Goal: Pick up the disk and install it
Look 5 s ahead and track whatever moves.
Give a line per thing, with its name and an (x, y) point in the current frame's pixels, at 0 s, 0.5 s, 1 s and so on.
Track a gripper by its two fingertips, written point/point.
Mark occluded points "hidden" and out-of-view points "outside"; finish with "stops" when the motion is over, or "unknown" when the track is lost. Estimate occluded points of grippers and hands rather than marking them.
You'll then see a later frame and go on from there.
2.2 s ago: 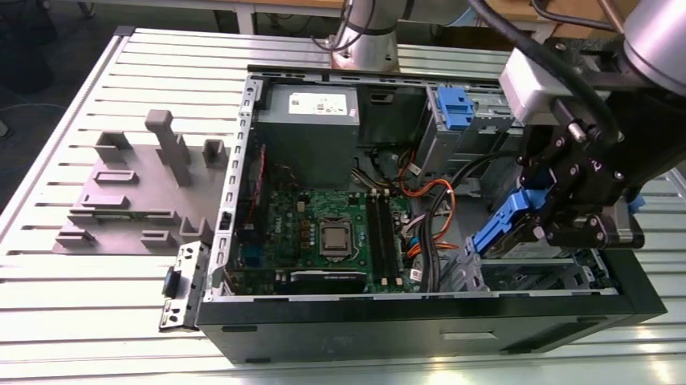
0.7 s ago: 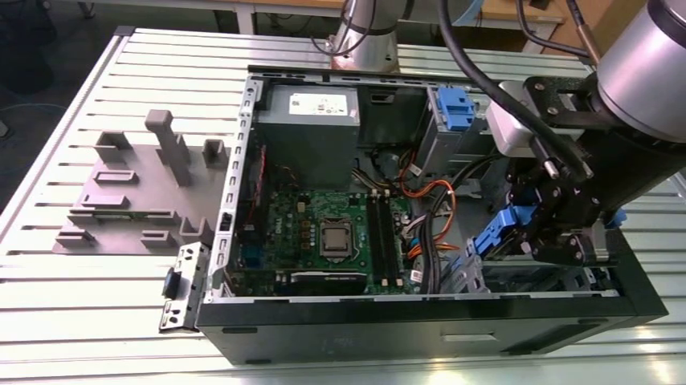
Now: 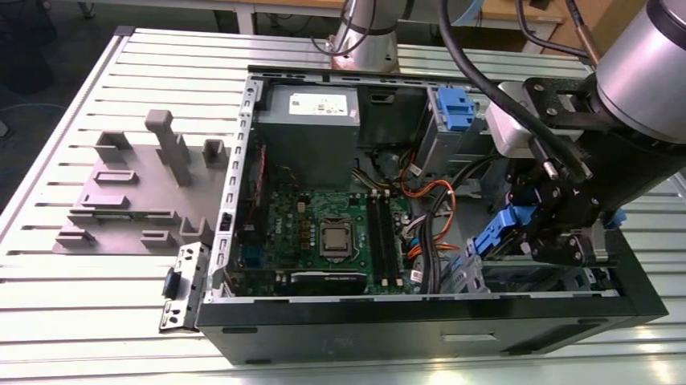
hard disk in blue caddy: (527, 244) (527, 244) (526, 244) (526, 244) (526, 244) (526, 244) (526, 244) (522, 249) (511, 263) stops
gripper: (506, 227)/(514, 252) (505, 224)/(515, 255) (505, 225)/(514, 255) (507, 221)/(518, 252) (513, 214)/(524, 246) (517, 210)/(528, 242) (518, 208)/(529, 240) (521, 204)/(533, 237) (522, 204)/(534, 236) (520, 207)/(531, 239) (518, 219)/(524, 236)

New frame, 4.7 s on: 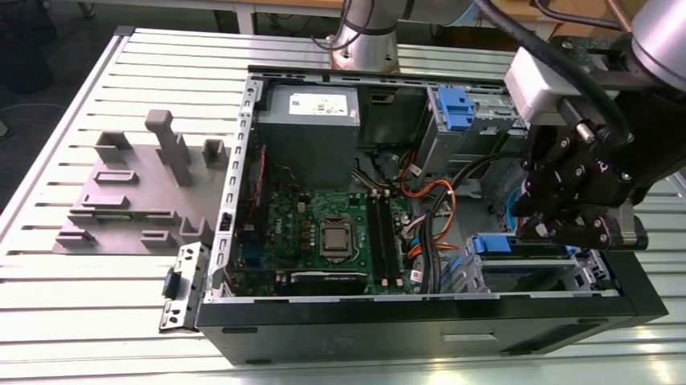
gripper: (519, 210)/(529, 239) (518, 226)/(520, 234) (515, 234)/(515, 234) (514, 234)/(514, 235) (514, 234)/(514, 235) (514, 235)/(514, 235) (524, 235)/(524, 235) (544, 236)/(545, 236) (564, 237)/(565, 237) (572, 236)/(572, 236) (571, 228)/(571, 229)

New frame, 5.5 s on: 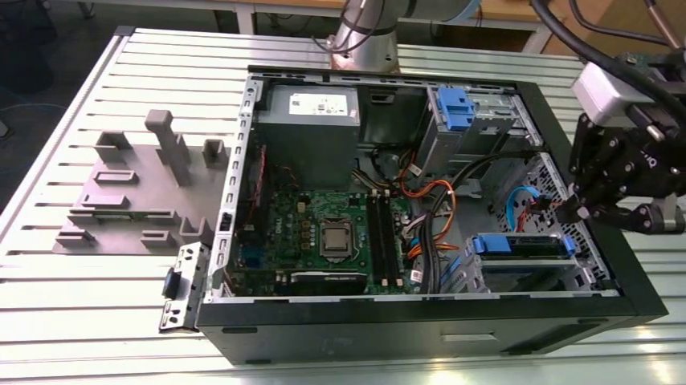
gripper: (567, 217)/(567, 217) (566, 207)/(566, 208) stops

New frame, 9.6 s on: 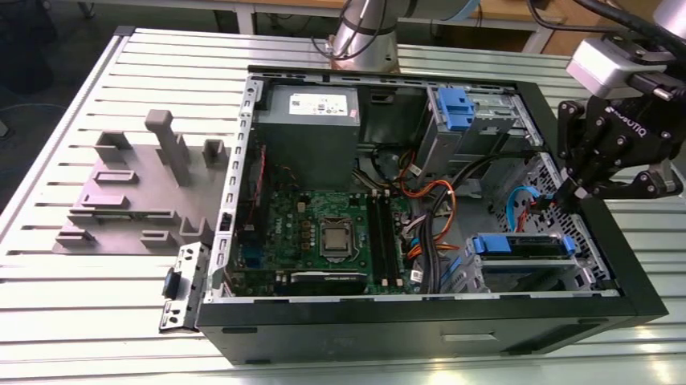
gripper: (563, 203)/(563, 203) (564, 203)/(566, 205) (562, 199)/(571, 209) (561, 197)/(574, 212) (559, 195)/(577, 214) (559, 196)/(577, 215) (557, 193)/(575, 211) (556, 192)/(574, 211) (556, 196)/(574, 214) (560, 201)/(571, 212) (563, 205)/(569, 210)

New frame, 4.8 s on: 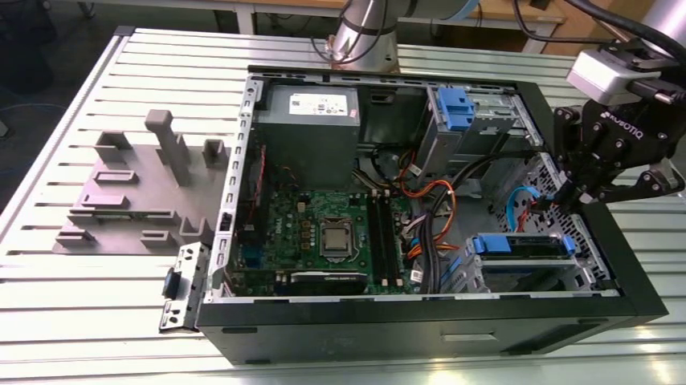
red power cable with black connector: (531, 213) (533, 214) (535, 215) (538, 216) (541, 218) (544, 219) (544, 219) (543, 219) stops
gripper: (563, 205)/(568, 210) (564, 206)/(570, 211) (567, 210)/(573, 216) (565, 210)/(580, 224) (567, 215)/(582, 227) (573, 220)/(578, 224) (573, 220)/(578, 224) (572, 220)/(577, 224) (566, 220)/(571, 225) (561, 220)/(566, 225) (560, 221)/(565, 225)

